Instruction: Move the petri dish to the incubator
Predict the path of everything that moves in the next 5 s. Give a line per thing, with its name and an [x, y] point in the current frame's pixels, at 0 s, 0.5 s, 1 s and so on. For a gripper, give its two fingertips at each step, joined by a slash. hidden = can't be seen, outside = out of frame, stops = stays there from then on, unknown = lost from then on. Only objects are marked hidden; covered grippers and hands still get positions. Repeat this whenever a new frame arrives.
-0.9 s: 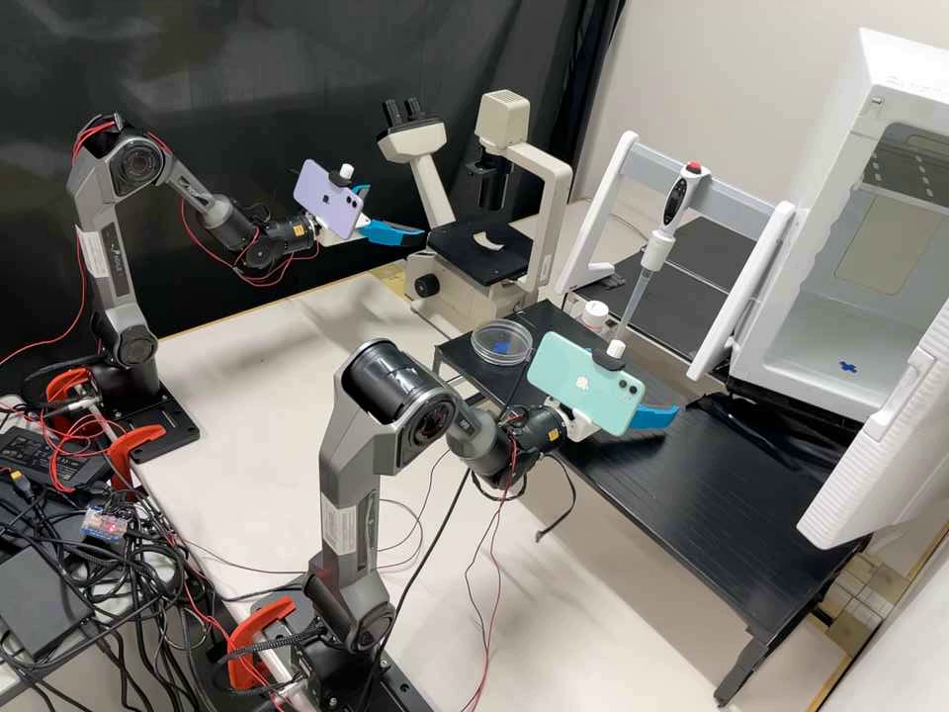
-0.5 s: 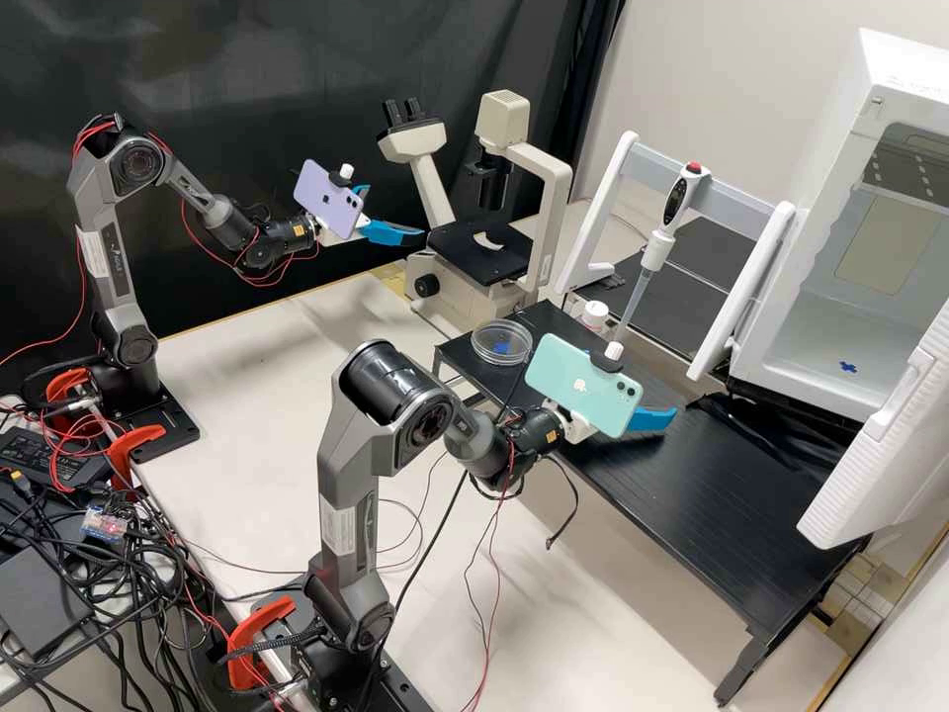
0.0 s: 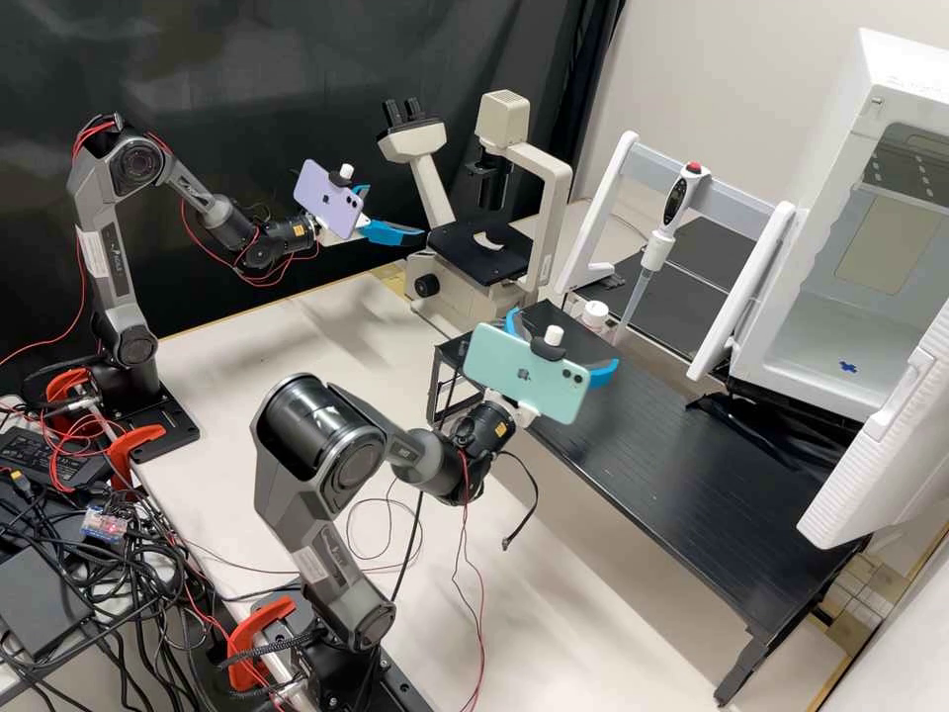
clear petri dish: [501, 343] [501, 343] [501, 343] [501, 343] [502, 343] [504, 342] [506, 341] [512, 342] [524, 347] [618, 377] [753, 406]
robot's right gripper: [608, 369]/[517, 320] [533, 343]/[437, 315] [519, 351]/[427, 329] [539, 350]/[447, 322] [541, 368]/[453, 337] [526, 359]/[478, 342] [532, 360]/[484, 341] [535, 361]/[488, 342] [544, 362]/[496, 342] [634, 398]/[587, 367] [786, 438]/[737, 393]

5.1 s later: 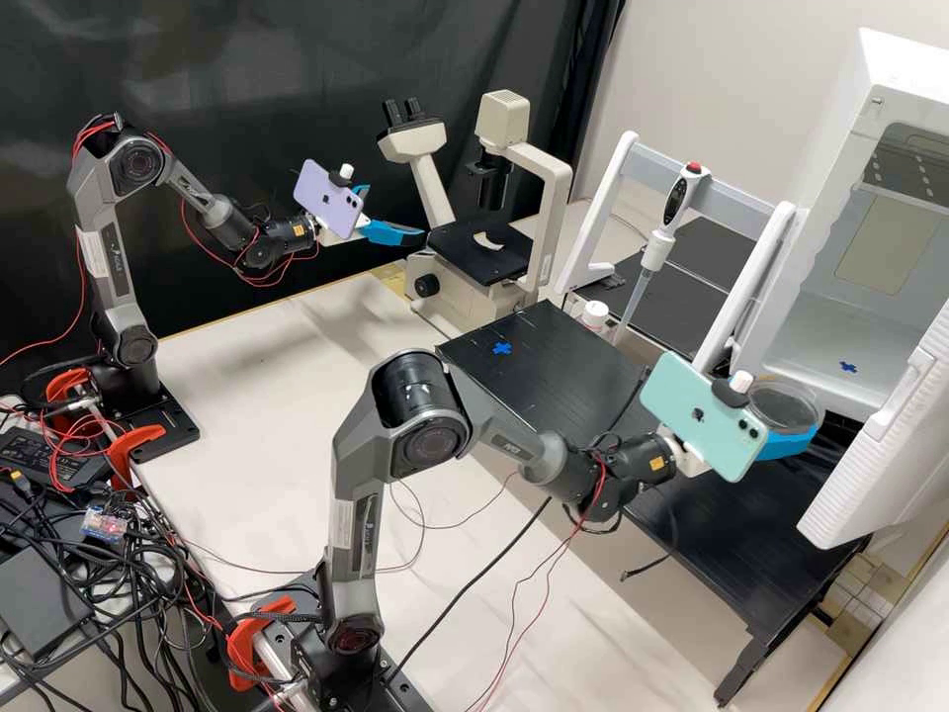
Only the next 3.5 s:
clear petri dish: [781, 411] [833, 380] [853, 372] [860, 362] stops
robot's right gripper: [808, 434]/[757, 389] [864, 398]/[813, 361] [889, 392]/[839, 357] [893, 382]/[844, 348] [906, 407]/[819, 346] [883, 420]/[796, 358] [870, 463]/[783, 385] [765, 495]/[677, 413]

